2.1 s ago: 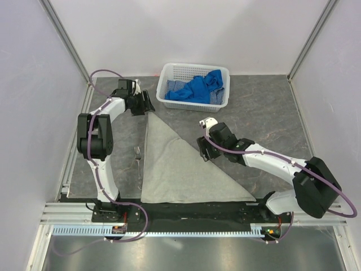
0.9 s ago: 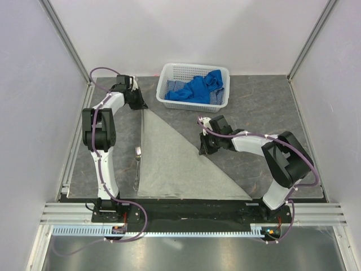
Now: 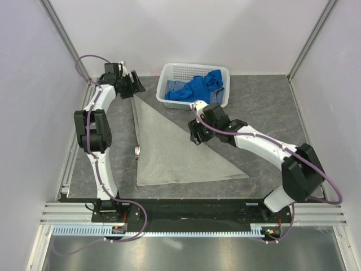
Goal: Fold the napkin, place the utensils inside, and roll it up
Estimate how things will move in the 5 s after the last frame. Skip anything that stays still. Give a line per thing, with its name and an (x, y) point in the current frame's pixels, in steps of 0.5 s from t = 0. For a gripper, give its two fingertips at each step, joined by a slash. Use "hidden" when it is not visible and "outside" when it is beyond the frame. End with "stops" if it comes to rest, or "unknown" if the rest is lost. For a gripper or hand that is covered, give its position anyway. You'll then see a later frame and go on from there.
grey cloth napkin: (173, 155) (173, 155) (173, 155) (173, 154) (176, 153) (180, 151) stops
robot's left gripper: (134, 95)/(145, 90) (122, 92)/(137, 86) (121, 113)/(137, 108) (118, 113)/(134, 108) (118, 113)/(134, 108) (118, 113)/(135, 108) stops
robot's right gripper: (191, 139)/(200, 134) (175, 168)/(181, 161) (167, 183)/(172, 177) (155, 174)/(159, 168) (166, 170)/(171, 165) (169, 171)/(173, 166) (155, 186)/(158, 180) (154, 185)/(156, 180) (154, 183)/(154, 183) (154, 185)/(155, 181) (153, 182)/(154, 179)

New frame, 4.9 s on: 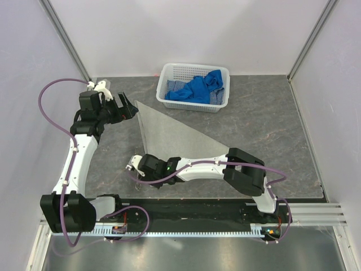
robot's left gripper: (121, 114)/(137, 109) (121, 114)/(137, 109) (121, 114)/(137, 109) (122, 114)/(137, 109) (122, 114)/(137, 110) (122, 114)/(137, 110) (122, 114)/(138, 110) (121, 114)/(136, 109) (114, 114)/(129, 107) stops
robot's right gripper: (152, 183)/(154, 179) (154, 181)/(154, 181) (153, 181)/(153, 181) (151, 180)/(151, 180) (150, 181)/(150, 181) (150, 183)/(150, 183) (150, 186)/(150, 186) (142, 180)/(146, 174) (133, 170)/(138, 166) (137, 167)/(138, 166) (138, 166)/(138, 166)

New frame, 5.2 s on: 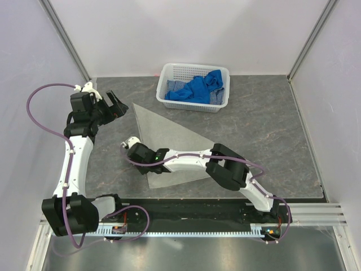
silver fork: hidden (138, 168) (160, 157) (182, 145) (185, 141) (184, 139) (183, 136) stops
robot's left gripper: (111, 115)/(127, 107) (111, 115)/(126, 107) (111, 115)/(126, 107) (111, 115)/(126, 107) (111, 115)/(126, 107) (111, 115)/(126, 107) (112, 115)/(127, 107) (112, 115)/(126, 107) (121, 116)/(134, 109) (123, 115)/(137, 109) (123, 115)/(137, 109)
robot's right gripper: (140, 167)/(140, 167) (136, 167)/(136, 167) (155, 160)/(155, 160) (181, 143)/(181, 143) (184, 140)/(184, 140) (183, 138)/(183, 138) (180, 135)/(180, 135) (184, 139)/(190, 132) (232, 140)/(242, 141) (241, 150)/(250, 154) (240, 155)/(249, 160)

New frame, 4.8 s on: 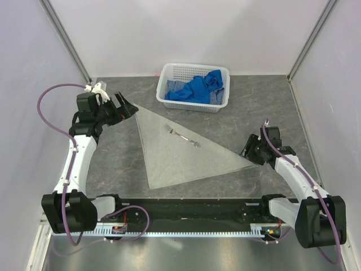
grey cloth napkin: (180, 153) (180, 153) (180, 153) (180, 153) (180, 153) (180, 153) (180, 153) (180, 153) (180, 152) (174, 151) (172, 150)
robot's right gripper: (240, 154)/(249, 159) (240, 158)/(249, 162) (241, 158)/(250, 163) (252, 157)/(262, 164) (253, 162)/(260, 168) (255, 165)/(259, 168) (256, 165)/(258, 167) (256, 163)/(256, 164) (227, 141)/(227, 142) (187, 130)/(187, 130) (180, 126)/(180, 126)

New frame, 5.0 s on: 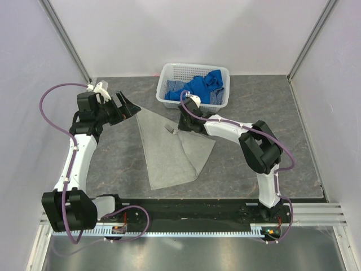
robot's left gripper: (127, 115)/(140, 108) (127, 115)/(140, 108) (127, 115)/(140, 108) (127, 115)/(140, 108) (127, 115)/(140, 109) (127, 115)/(140, 109) (127, 119)/(140, 111) (131, 118)/(141, 110) (132, 109)/(138, 103) (132, 107)/(136, 103) (134, 104)/(134, 103)
robot's right gripper: (180, 126)/(180, 126) (177, 122)/(177, 122) (176, 122)/(176, 122) (172, 123)/(173, 123) (171, 122)/(172, 122) (170, 121)/(172, 121) (163, 122)/(172, 121) (180, 117)/(189, 116) (184, 119)/(194, 118) (187, 120)/(196, 119) (188, 120)/(197, 119)

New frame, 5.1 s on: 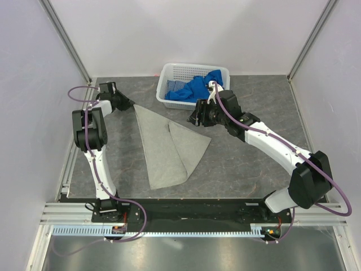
robot's left gripper: (134, 104)/(134, 103) (135, 102)/(135, 102) (136, 99)/(136, 99) (169, 102)/(169, 102) (188, 114)/(188, 114) (200, 121)/(200, 121) (203, 132)/(203, 132) (202, 134)/(209, 131) (197, 124)/(206, 121) (169, 147)/(180, 143) (152, 142)/(163, 136)
robot's right gripper: (188, 120)/(197, 119) (189, 121)/(198, 120) (191, 129)/(200, 128) (198, 137)/(206, 138) (203, 141)/(212, 142) (205, 141)/(214, 142) (206, 141)/(215, 142) (207, 142)/(216, 143) (206, 131)/(215, 131) (198, 136)/(206, 134) (199, 138)/(199, 138)

